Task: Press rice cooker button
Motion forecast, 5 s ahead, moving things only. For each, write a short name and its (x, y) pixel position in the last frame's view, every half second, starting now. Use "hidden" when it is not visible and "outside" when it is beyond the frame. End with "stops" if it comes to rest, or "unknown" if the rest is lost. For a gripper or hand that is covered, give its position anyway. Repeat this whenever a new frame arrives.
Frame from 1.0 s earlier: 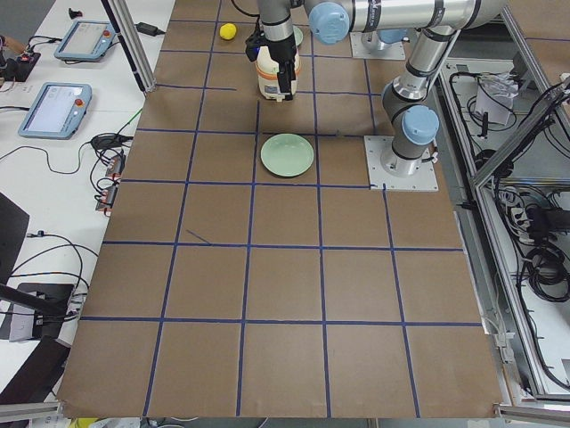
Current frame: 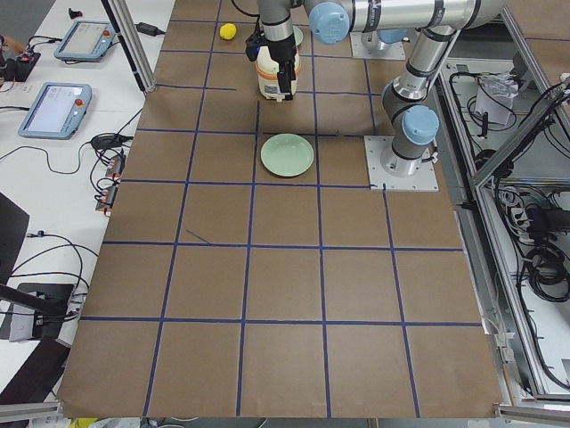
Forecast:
white rice cooker lid: (277, 58) (277, 58) (277, 58) (277, 58) (277, 58) (277, 58) (277, 58) (277, 58) (277, 58) (277, 57) (288, 41)

